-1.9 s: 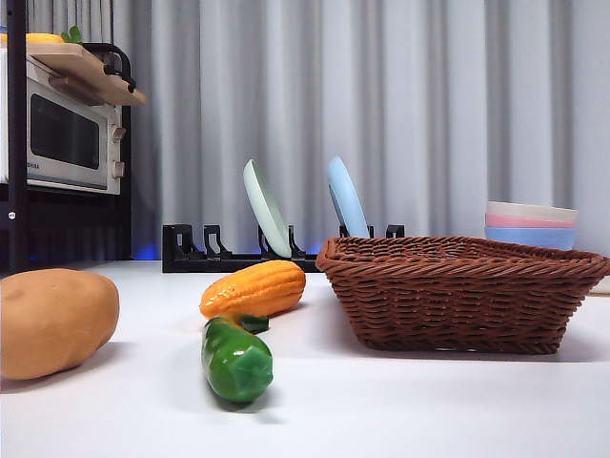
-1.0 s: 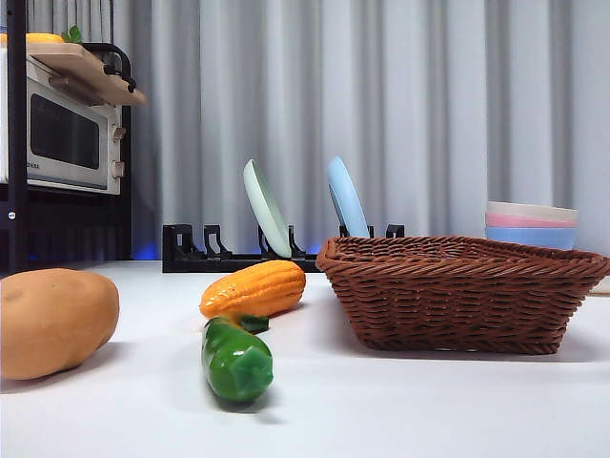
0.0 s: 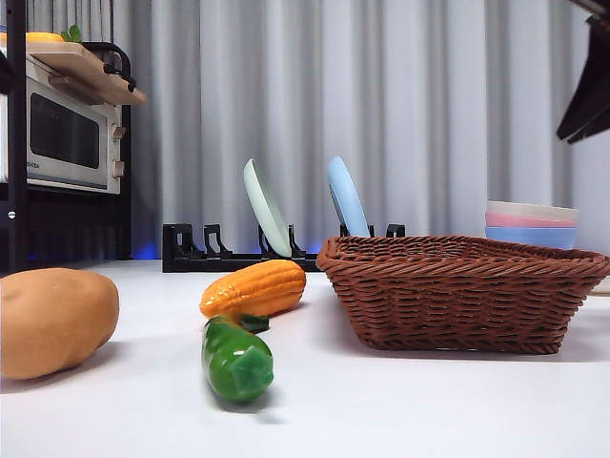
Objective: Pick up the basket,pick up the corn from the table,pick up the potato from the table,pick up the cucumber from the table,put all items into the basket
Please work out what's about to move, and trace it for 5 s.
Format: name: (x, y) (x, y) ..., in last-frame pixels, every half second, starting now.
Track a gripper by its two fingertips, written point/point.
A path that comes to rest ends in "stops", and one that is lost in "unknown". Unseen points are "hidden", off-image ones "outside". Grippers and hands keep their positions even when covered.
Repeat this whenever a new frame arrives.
brown wicker basket: (465, 293) (465, 293) (473, 292) (490, 237) (513, 143) (520, 123) (454, 153) (374, 153) (375, 152) (396, 153) (418, 154)
yellow-orange corn cob: (254, 290) (254, 290) (254, 290) (254, 290) (254, 290) (253, 290) (221, 61) (328, 81) (393, 139) (410, 146) (429, 150)
left gripper: (11, 92)/(16, 84) (33, 78)/(38, 72) (41, 75)/(47, 69) (107, 116)/(143, 88) (201, 235)/(266, 217) (229, 283)/(277, 286) outside (301, 81)/(355, 78) (293, 124)/(381, 95) outside (0, 298)/(91, 311)
right gripper: (559, 135)/(569, 142) (514, 179)/(564, 197) (502, 236)/(539, 248) (521, 197)/(535, 203) (557, 91)/(568, 98) (568, 70)/(578, 77) (491, 111)/(502, 116) (413, 116)/(424, 120) (412, 114)/(422, 118) (432, 118)/(443, 122) (456, 121)/(465, 125)

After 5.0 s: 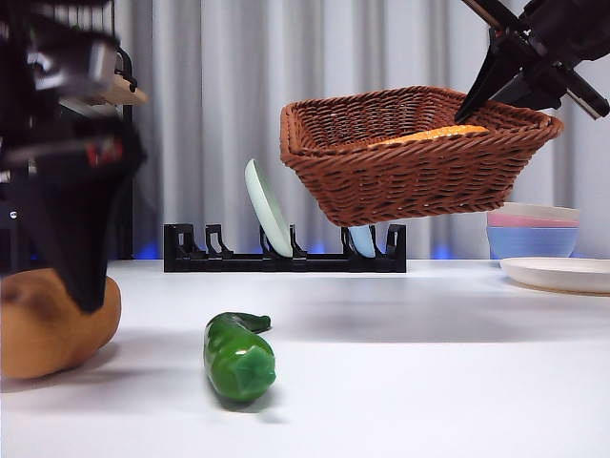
brown wicker basket: (419, 155) (419, 155) (394, 154) (367, 152) (365, 151) (399, 152) (424, 152) (430, 153) (427, 152) (387, 150) (349, 156)
yellow-orange corn cob: (430, 150) (428, 151) (405, 148) (386, 142) (386, 143) (413, 147) (432, 149) (438, 150) (435, 149) (401, 145) (373, 144)
tan potato: (48, 323) (41, 323) hidden (306, 104) (313, 117) (353, 132) (382, 136) (390, 137) (387, 136) (346, 129) (306, 127)
glossy green cucumber: (237, 357) (237, 357) (237, 357) (237, 357) (237, 357) (237, 357) (237, 357) (233, 348) (176, 283) hidden (288, 80)
left gripper: (0, 298)/(91, 311) (10, 329)/(88, 347) outside (276, 120)/(350, 105) outside (110, 168)/(236, 138) (145, 280)/(270, 279) (201, 338)/(267, 344) (176, 286)/(208, 298) outside (274, 84)/(294, 87)
right gripper: (457, 121)/(466, 125) (455, 121)/(465, 125) (431, 119)/(441, 123) (405, 113)/(416, 118) (403, 112)/(414, 117) (436, 115)/(447, 119) (461, 117)/(471, 121) (468, 117)/(477, 121) (465, 117)/(474, 121) (426, 113)/(437, 117) (392, 114)/(404, 119)

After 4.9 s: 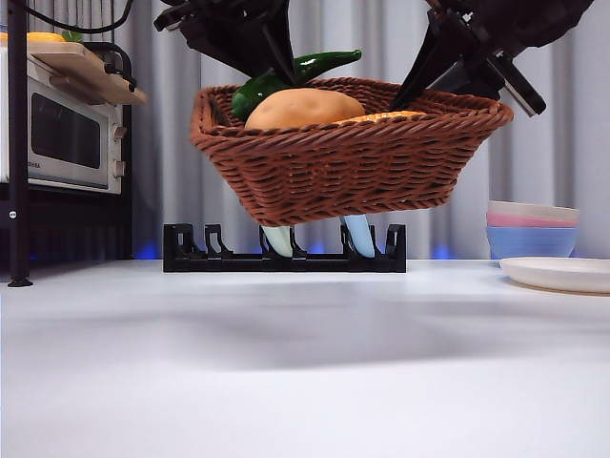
brown wicker basket: (349, 151) (347, 195) (331, 294) stops
yellow-orange corn cob: (374, 139) (366, 178) (345, 294) hidden hidden hidden hidden hidden hidden hidden hidden
tan potato: (305, 122) (312, 165) (307, 266) stops
left gripper: (274, 84)/(294, 87) outside outside outside outside outside (4, 66)/(10, 59) outside outside outside outside
right gripper: (391, 110)/(402, 114) (403, 147)/(416, 151) (396, 250)/(418, 256) (446, 117)/(468, 128) (501, 46)/(515, 56) (547, 55)/(551, 61) (560, 53)/(565, 61) stops

